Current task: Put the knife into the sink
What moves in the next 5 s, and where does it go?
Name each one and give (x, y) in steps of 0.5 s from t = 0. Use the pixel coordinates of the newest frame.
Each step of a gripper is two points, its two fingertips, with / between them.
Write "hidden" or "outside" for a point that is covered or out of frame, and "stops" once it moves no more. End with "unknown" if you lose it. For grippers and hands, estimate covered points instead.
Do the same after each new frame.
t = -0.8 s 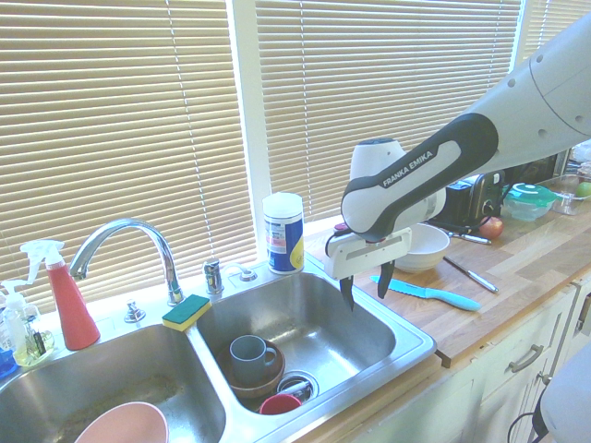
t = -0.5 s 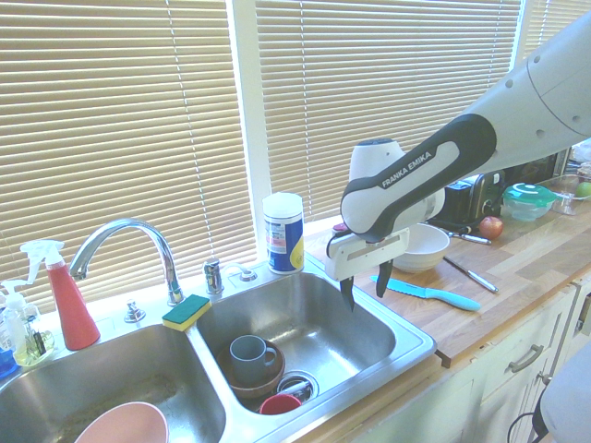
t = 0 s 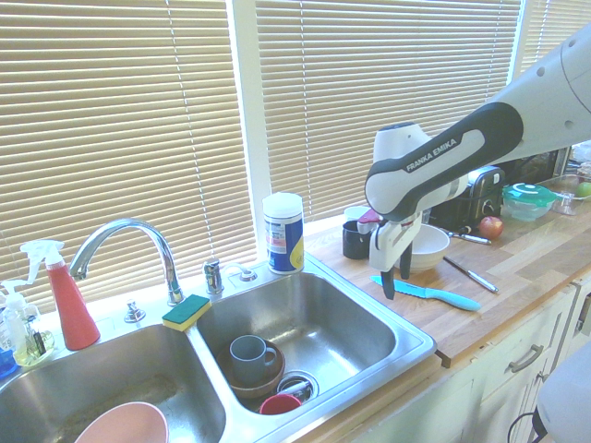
blue plastic knife: (426, 293) (426, 293) (426, 293) (426, 293) (426, 293) (426, 292) (427, 291) (422, 286) (397, 264) (345, 254) (307, 278)
robot gripper: (390, 299)/(405, 279) (440, 302)/(450, 282) (439, 307)/(449, 289) (435, 307)/(446, 290) (433, 304)/(443, 291) (434, 301)/(441, 293) (436, 299)/(440, 293) (431, 293)/(436, 287) (405, 271)/(412, 265) (350, 262)/(359, 257) (309, 286)/(319, 282)

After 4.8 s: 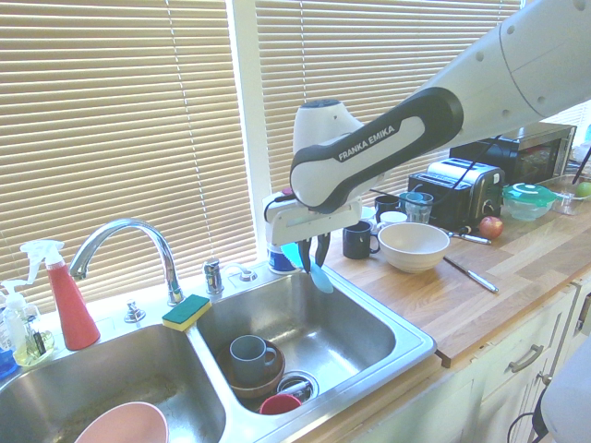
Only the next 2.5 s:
blue plastic knife: (306, 265) (309, 299) (312, 333) (315, 357) (317, 362) (319, 368)
robot gripper: (307, 273)/(319, 269) (310, 306)/(321, 302) (313, 339)/(323, 335) (314, 361)/(324, 357) (310, 363)/(325, 357) (306, 365)/(325, 357)

